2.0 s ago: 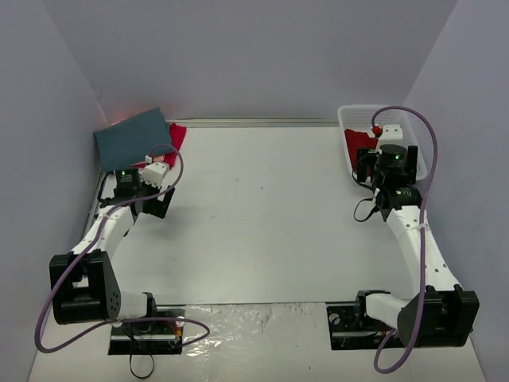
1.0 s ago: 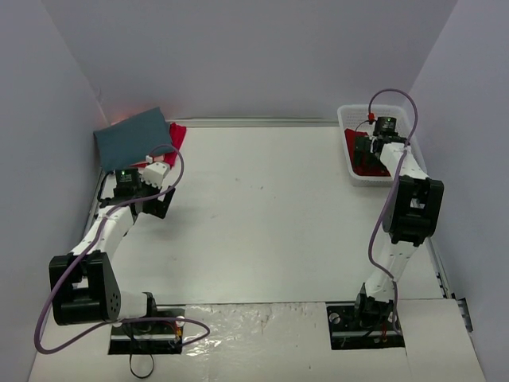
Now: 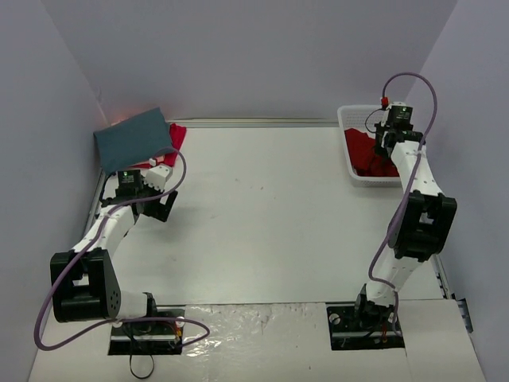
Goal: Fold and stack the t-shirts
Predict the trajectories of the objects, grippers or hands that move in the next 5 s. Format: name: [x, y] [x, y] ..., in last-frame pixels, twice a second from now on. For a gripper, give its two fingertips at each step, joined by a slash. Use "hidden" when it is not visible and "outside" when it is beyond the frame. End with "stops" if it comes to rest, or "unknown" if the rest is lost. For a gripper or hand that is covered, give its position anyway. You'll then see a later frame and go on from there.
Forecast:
dark red t-shirt: [371, 153] [374, 152] [350, 149] [307, 205] [287, 230] [287, 230] [287, 230] [287, 230] [287, 230] [287, 230] [288, 225]
left gripper: [165, 221]/[146, 214] [165, 221]/[147, 214] [163, 216]/[144, 209] [162, 216]/[143, 209] [164, 219]/[145, 212] [160, 220]/[140, 213] stops
right gripper: [379, 154]/[383, 154] [390, 129]/[393, 129] [368, 103]/[373, 103] [332, 163]/[348, 157] [308, 224]/[326, 211] [259, 240]/[283, 249] [235, 256]/[264, 264] [223, 259]/[253, 263] [222, 252]/[251, 255] [228, 245]/[248, 247] [241, 227]/[246, 228]

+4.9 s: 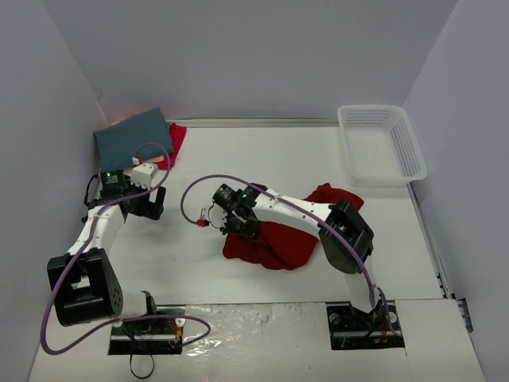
dark red t-shirt: [287, 228] [293, 203] [298, 182] [296, 184] [272, 199] stops
left gripper: [157, 220]/[138, 215] [156, 214]/[135, 208] [154, 206]/[132, 199] [158, 203]/[136, 196] [160, 206]/[138, 199] [160, 207]/[138, 200] [160, 209]/[139, 202] [160, 211]/[140, 203] [186, 211]/[168, 207] [202, 215]/[187, 212] [211, 219]/[198, 216]
right gripper: [238, 234]/[243, 236] [263, 181]/[267, 183] [286, 135]/[290, 137] [278, 138]/[281, 140] [222, 185]/[228, 189] [246, 185]/[268, 197] [291, 189]/[310, 200] [314, 197]/[325, 203] [311, 181]/[316, 184] [311, 180]/[314, 183] [312, 185]/[316, 187]

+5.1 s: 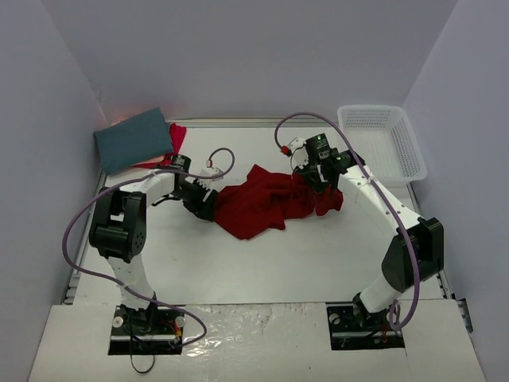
dark red t-shirt: [270, 201] [269, 201] [261, 193] [253, 185] [244, 183] [224, 211] [219, 221] stops
left gripper: [213, 220]/[200, 216] [203, 210]/[200, 209] [180, 193]/[178, 192] [158, 175]/[155, 175] [139, 161]/[136, 161] [141, 168]/[139, 168] [144, 182]/[142, 182] [146, 192]/[144, 192] [147, 201]/[144, 201] [146, 205]/[144, 205] [146, 207]/[143, 207]
right gripper: [313, 185]/[316, 188] [313, 183]/[316, 185] [323, 175]/[326, 178] [334, 167]/[337, 170] [338, 165]/[342, 169] [302, 191]/[319, 208] [259, 197]/[279, 215] [243, 195]/[263, 211] [231, 184]/[249, 201] [218, 187]/[230, 204] [208, 197]/[217, 210]

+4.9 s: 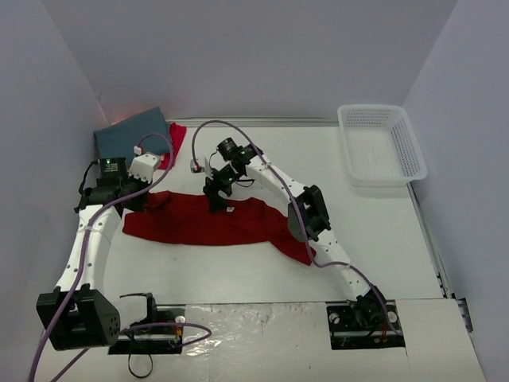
dark red t-shirt: [219, 223] [219, 223] [232, 201] [245, 179] [254, 165] [255, 170] [256, 188] [251, 209] stops
left gripper: [146, 207]/[143, 207] [146, 208]/[143, 208] [146, 207]/[144, 207] [147, 207]/[145, 207] [148, 207]/[146, 207] [144, 203]/[142, 203] [145, 217]/[142, 217] [157, 230]/[141, 237] [161, 235]/[145, 242] [183, 249]/[165, 256] [194, 262]/[174, 267]
right gripper: [208, 194]/[219, 211] [208, 203]/[213, 209] [255, 169]/[259, 173] [302, 134]/[305, 138] [337, 116]/[339, 118] [344, 128]/[346, 131] [348, 144]/[350, 148] [341, 159]/[343, 162] [336, 162]/[341, 165] [329, 178]/[348, 172] [331, 191]/[350, 183]

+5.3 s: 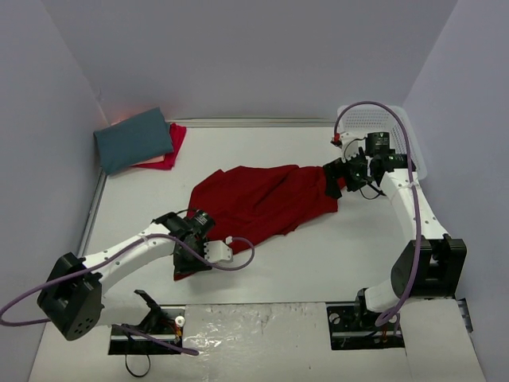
dark red t-shirt: [252, 210] [252, 210] [252, 210] [253, 208] [248, 201] [236, 193] [236, 193] [236, 193] [236, 193] [236, 193] [248, 186]
left gripper: [200, 269]/[179, 272] [202, 269]/[181, 271] [199, 269]/[184, 271] [186, 258]/[183, 259] [175, 227]/[172, 227] [163, 201]/[161, 201] [164, 205]/[161, 205] [164, 206]/[161, 206] [164, 206]/[161, 206] [163, 205]/[161, 205] [150, 182]/[148, 182]
right gripper: [332, 197]/[351, 189] [333, 202]/[353, 194] [334, 203]/[353, 195] [333, 204]/[352, 197] [327, 209]/[345, 200] [314, 218]/[329, 206] [304, 234]/[317, 228] [299, 234]/[309, 230] [298, 231]/[304, 229] [300, 220]/[304, 221] [335, 183]/[337, 185]

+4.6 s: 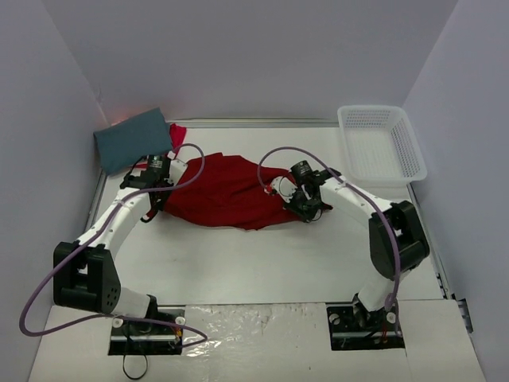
dark red t-shirt: [236, 193] [250, 184] [249, 195] [247, 209] [248, 199] [247, 153] [245, 161] [243, 203] [250, 212] stops
left gripper: [163, 205]/[161, 205] [148, 177]/[145, 177] [144, 195]/[142, 195] [146, 220]/[144, 220] [151, 190]/[148, 190] [143, 134]/[140, 134] [114, 125]/[111, 126] [95, 146]/[91, 147] [162, 147]/[149, 146] [163, 162]/[143, 157] [156, 219]/[139, 207]
right gripper: [301, 218]/[304, 219] [343, 175]/[345, 177] [347, 177]/[349, 179] [347, 183]/[349, 186] [347, 165]/[350, 167] [350, 116]/[352, 119] [375, 110]/[377, 113] [395, 133]/[400, 135] [339, 141]/[354, 134] [332, 165]/[348, 156] [327, 210]/[343, 199]

